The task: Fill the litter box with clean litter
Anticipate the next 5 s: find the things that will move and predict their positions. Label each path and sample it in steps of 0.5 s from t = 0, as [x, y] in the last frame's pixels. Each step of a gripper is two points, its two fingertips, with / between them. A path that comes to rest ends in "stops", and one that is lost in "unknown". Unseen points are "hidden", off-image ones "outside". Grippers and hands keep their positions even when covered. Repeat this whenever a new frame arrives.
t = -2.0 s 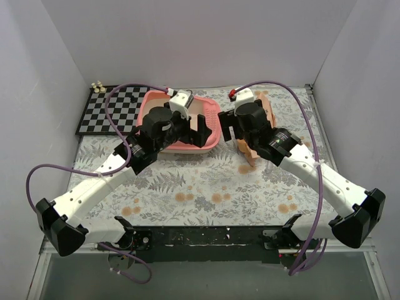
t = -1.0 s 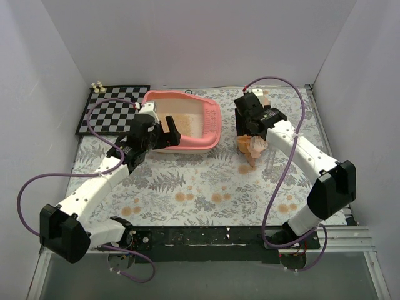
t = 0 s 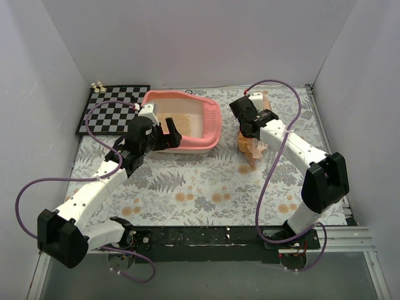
orange cat litter bag: [256, 130] [256, 130] [256, 129] [256, 129] [256, 129] [256, 129] [256, 131] [256, 133] [251, 137] [246, 142] [248, 142]
gold bag clip: hidden hidden [229, 156] [237, 183] [245, 193] [249, 197] stops
robot's left gripper: [159, 138]/[180, 136] [160, 138]/[182, 136] [165, 135]/[186, 137] [166, 134]/[187, 136] [165, 134]/[186, 136] [166, 135]/[187, 137] [166, 135]/[187, 137] [165, 135]/[185, 137] stops
robot's right gripper: [256, 132]/[257, 132] [256, 126]/[256, 126] [231, 152]/[231, 152] [250, 193]/[250, 193] [248, 188]/[261, 187] [257, 137]/[274, 138] [253, 124]/[268, 125] [258, 127]/[258, 127] [244, 122]/[244, 122] [237, 102]/[239, 101] [256, 114]/[276, 113]

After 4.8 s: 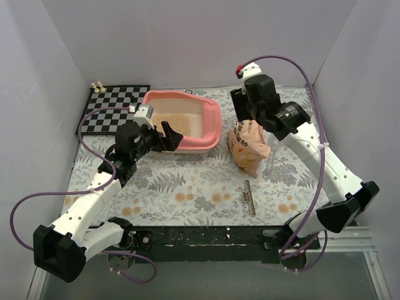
orange cat litter bag: [248, 142] [248, 141] [248, 141] [248, 140] [248, 139] [243, 139] [231, 153] [220, 172] [204, 178] [191, 171] [191, 167]
robot's left gripper: [162, 134]/[182, 135] [163, 135]/[183, 136] [164, 135]/[184, 137] [164, 136]/[184, 137] [164, 136]/[184, 137] [162, 135]/[182, 136] [156, 132]/[176, 133] [154, 132]/[174, 132] [154, 131]/[174, 132] [149, 133]/[170, 134] [147, 130]/[168, 135]
robot's right gripper: [240, 109]/[257, 103] [260, 124]/[279, 126] [247, 127]/[262, 129] [247, 129]/[248, 129] [247, 120]/[247, 120] [240, 119]/[240, 119] [224, 134]/[224, 134] [217, 162]/[217, 162] [186, 152]/[186, 152] [185, 160]/[185, 146] [213, 167]/[221, 142]

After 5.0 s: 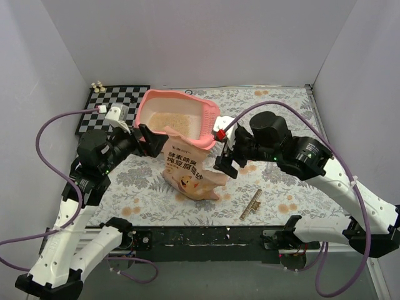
orange cat litter bag: [191, 167] [191, 167] [191, 167] [191, 167] [191, 167] [191, 167] [191, 168] [191, 171] [191, 173] [184, 173] [177, 171]
robot's left gripper: [146, 130]/[168, 135] [168, 129]/[186, 142] [175, 120]/[187, 144] [191, 123]/[197, 149] [186, 132]/[193, 157] [180, 129]/[189, 155] [181, 125]/[190, 152] [185, 133]/[192, 158] [183, 157]/[183, 159] [165, 155]/[167, 156] [166, 164]/[167, 165]
robot's right gripper: [213, 166]/[221, 142] [219, 182]/[226, 160] [219, 191]/[224, 168] [221, 196]/[225, 172] [221, 197]/[225, 174] [220, 197]/[224, 174] [220, 198]/[223, 175] [220, 198]/[223, 175] [219, 198]/[223, 176] [210, 182]/[219, 162] [202, 161]/[202, 161]

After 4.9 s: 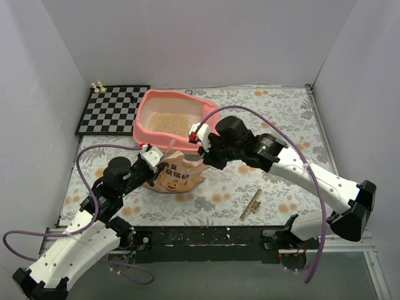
orange cat litter bag: [177, 171] [177, 176] [177, 179] [176, 179] [177, 180] [177, 177] [180, 172] [185, 166] [190, 161] stops
robot's left gripper: [166, 162]/[167, 164] [163, 171]/[165, 173] [162, 174]/[164, 175] [162, 174]/[164, 176] [162, 175]/[163, 177] [164, 162]/[170, 168] [179, 149]/[183, 155] [176, 156]/[180, 162] [170, 152]/[176, 159] [167, 152]/[174, 160] [166, 151]/[174, 159]
robot's right gripper: [204, 161]/[204, 160] [194, 168]/[194, 168] [186, 174]/[186, 174] [185, 182]/[185, 182] [180, 187]/[180, 185] [181, 181]/[186, 165] [194, 172]/[206, 160] [200, 160]/[215, 148] [246, 152]/[267, 152] [270, 163]/[288, 169] [264, 165]/[278, 170]

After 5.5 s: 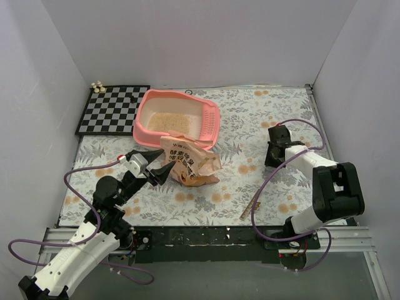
clear plastic scoop: [273, 151] [241, 148] [210, 144] [201, 153] [197, 165] [193, 176] [193, 169] [198, 156] [202, 138] [207, 138] [210, 139]
robot's left gripper: [164, 150]/[175, 160] [167, 141]/[180, 157] [161, 132]/[175, 154] [162, 135]/[176, 160] [166, 135]/[179, 161] [175, 155]/[177, 161] [173, 158]/[174, 162] [172, 154]/[174, 157] [172, 131]/[174, 132] [180, 137]/[182, 138] [181, 132]/[182, 133]
robot's right gripper: [269, 165]/[272, 165] [244, 125]/[248, 124] [224, 163]/[225, 161] [227, 187]/[227, 184] [220, 197]/[220, 194] [221, 200]/[221, 197] [208, 180]/[211, 170] [216, 150]/[229, 132] [225, 111]/[239, 102] [239, 120]/[242, 114] [246, 129]/[249, 121]

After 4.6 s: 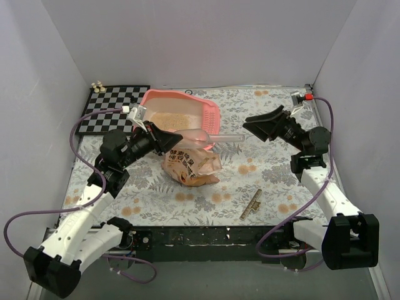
clear plastic scoop: [208, 139] [211, 139] [211, 139] [209, 137] [207, 135] [206, 135] [205, 135] [204, 135] [222, 130] [232, 146] [240, 164]
robot's left gripper: [180, 135]/[182, 136] [182, 133]/[183, 134] [182, 133]/[183, 133] [181, 131]/[182, 132] [179, 132]/[179, 132] [178, 131]/[179, 132] [178, 132]/[179, 133] [177, 133]/[182, 136] [173, 125]/[181, 131] [176, 122]/[183, 139] [188, 130]/[191, 148]
robot's right gripper: [244, 123]/[246, 118] [245, 130]/[247, 123] [239, 134]/[239, 124] [229, 140]/[228, 130] [224, 138]/[224, 130] [222, 136]/[222, 130] [221, 136]/[221, 132] [221, 136]/[221, 134] [240, 135]/[242, 131] [250, 158]/[252, 155] [258, 172]/[260, 168]

